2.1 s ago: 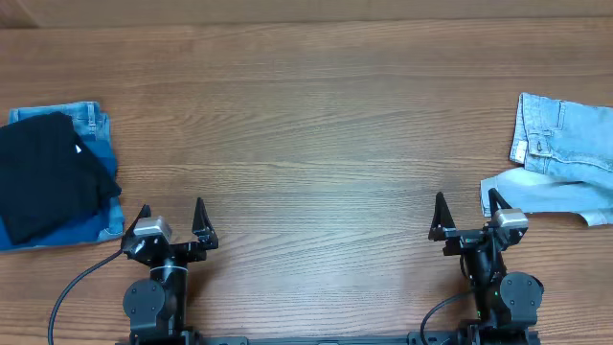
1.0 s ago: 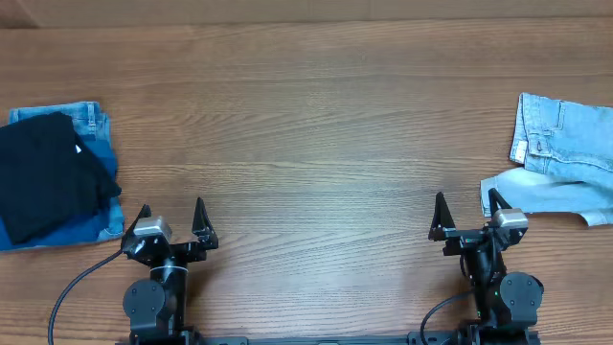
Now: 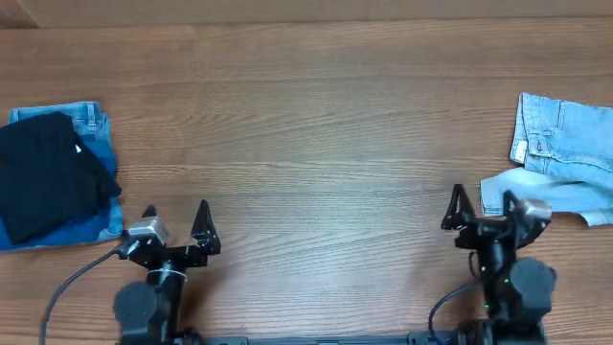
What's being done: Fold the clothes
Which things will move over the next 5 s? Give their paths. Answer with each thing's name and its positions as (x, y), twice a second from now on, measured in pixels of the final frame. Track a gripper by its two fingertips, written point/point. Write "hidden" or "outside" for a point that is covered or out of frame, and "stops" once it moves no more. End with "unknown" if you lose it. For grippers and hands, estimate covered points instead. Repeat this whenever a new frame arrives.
light blue denim shorts: (569, 159) (569, 159) (569, 159) (569, 159) (454, 112) (380, 102) (380, 102) (380, 102) (341, 95) (300, 91) (273, 95)
robot's left gripper: (157, 208)/(205, 202) (137, 185)/(191, 173) (146, 183)/(197, 172) (147, 184)/(198, 173) (147, 184)/(198, 173) (152, 181)/(202, 171) (265, 155)/(304, 156) (273, 157)/(308, 151) (298, 149)/(299, 149) (154, 80)/(191, 56) (186, 182)/(229, 167)
robot's right gripper: (454, 189)/(501, 194) (458, 139)/(509, 153) (510, 135)/(555, 154) (522, 159)/(546, 166) (392, 84)/(409, 77) (408, 100)/(457, 95) (453, 116)/(500, 124) (453, 117)/(499, 126) (451, 117)/(498, 126) (451, 117)/(497, 127) (402, 142)/(440, 141)

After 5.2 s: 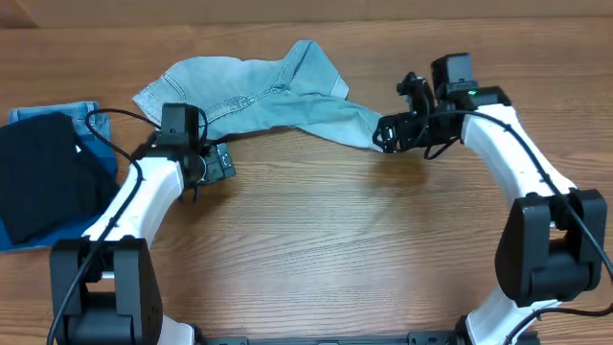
light blue denim shorts: (262, 96) (262, 96) (262, 96) (274, 98) (302, 104) (330, 109) (335, 110) (335, 110) (337, 107) (339, 102) (339, 102)
robot's left gripper: (183, 181)/(225, 166) (185, 187)/(226, 173) (184, 191)/(225, 177) (183, 188)/(224, 174) (183, 190)/(224, 176) (183, 188)/(224, 174) (238, 176)/(273, 163) (273, 171)/(298, 167) (285, 147)/(312, 142) (285, 144)/(299, 141) (296, 145)/(296, 145)
robot's right gripper: (374, 143)/(411, 135) (365, 164)/(397, 157) (380, 146)/(380, 146) (385, 117)/(411, 113) (373, 146)/(374, 146) (409, 65)/(410, 65) (408, 80)/(409, 80) stops

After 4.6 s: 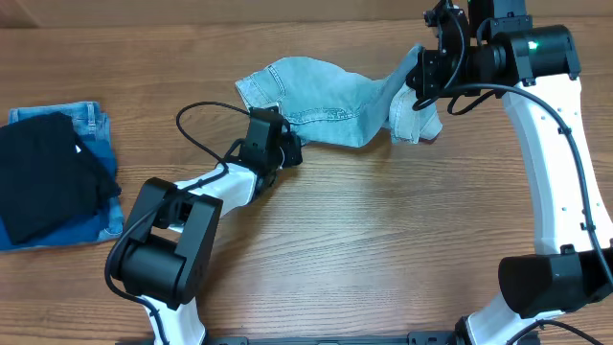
light blue denim shorts: (339, 102) (339, 103) (299, 117) (298, 131) (297, 146) (297, 154) (297, 154) (290, 128) (312, 111) (308, 108) (325, 28)
robot's left gripper: (284, 145)/(300, 141) (298, 147)/(298, 147) (161, 110)/(161, 110) (168, 107)/(168, 107) (176, 123)/(176, 123) (181, 122)/(181, 122) (181, 123)/(181, 123) (181, 120)/(181, 120) (172, 71)/(172, 71) (197, 61)/(197, 61) outside
robot's right gripper: (409, 83)/(410, 83) (409, 81)/(410, 80) (428, 77)/(429, 77) (440, 107)/(441, 107) (418, 163)/(441, 167) (382, 217)/(403, 219) (378, 214)/(398, 215) (398, 169)/(399, 169) (504, 43)/(504, 43) (501, 46)/(501, 46) outside

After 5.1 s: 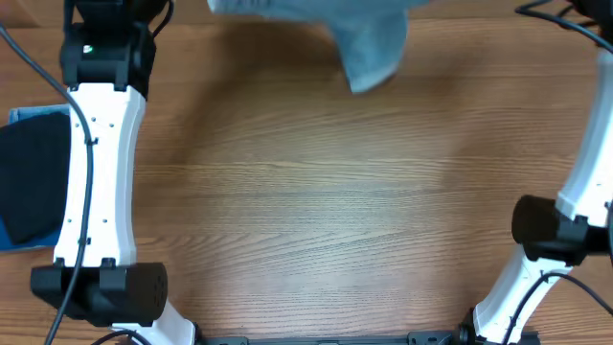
light blue denim shorts: (330, 8) (344, 94) (341, 121) (356, 146) (356, 146) (356, 146) (334, 146) (312, 146) (299, 147) (301, 147) (310, 147)
robot's left gripper: outside (219, 99)/(219, 99) (217, 138)/(245, 133) (220, 120)/(250, 117) (268, 134)/(280, 133) (272, 174)/(287, 174) (214, 160)/(233, 154) (206, 162)/(227, 154) (209, 163)/(231, 155) (209, 163)/(231, 155) (216, 162)/(237, 155)
robot's right gripper: outside (496, 109)/(497, 109) (515, 171)/(519, 173) (515, 164)/(525, 170) (462, 137)/(472, 140) (463, 140)/(472, 143) (462, 144)/(472, 148) (375, 86)/(404, 83) (354, 88)/(380, 83) (362, 78)/(363, 78) (451, 42)/(472, 41)

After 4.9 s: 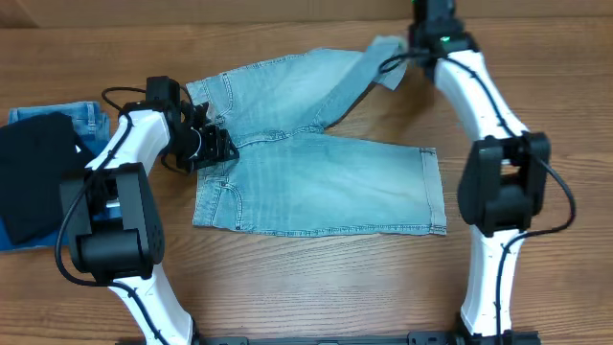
light blue denim shorts: (310, 147) (310, 147) (310, 147) (310, 147) (310, 147) (313, 151) (316, 155) (316, 156) (317, 156) stops
robot's right gripper: (430, 37)/(448, 35) (372, 47)/(400, 44) (348, 100)/(373, 96) (353, 58)/(382, 55) (352, 79)/(380, 75) (381, 81)/(382, 81) (392, 124)/(426, 123) (398, 75)/(429, 87) (404, 74)/(405, 75) (438, 105)/(463, 108) (415, 98)/(445, 102)

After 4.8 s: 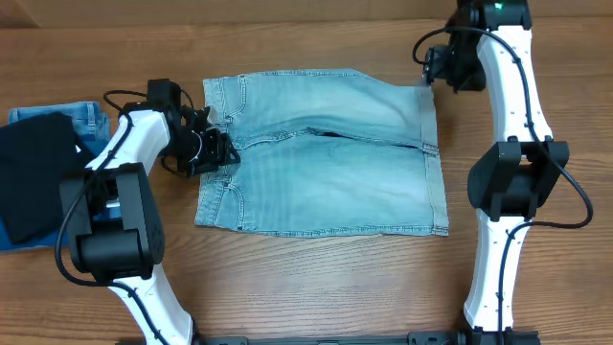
robot's left gripper: (218, 168)/(239, 160) (218, 168)/(239, 161) (218, 172)/(239, 164) (217, 172)/(240, 164) (208, 185)/(239, 175) (172, 177)/(213, 167) (201, 229)/(240, 218) (202, 232)/(240, 221) (204, 241)/(239, 230) (219, 245)/(230, 237) (211, 227)/(212, 227)
robot's right gripper: (425, 84)/(456, 88) (418, 89)/(418, 89) (425, 65)/(443, 71) (433, 75)/(454, 82) (430, 75)/(466, 84) (457, 131)/(504, 146) (417, 209)/(454, 227) (434, 205)/(474, 224) (430, 220)/(469, 239) (426, 219)/(466, 236) (424, 216)/(460, 232)

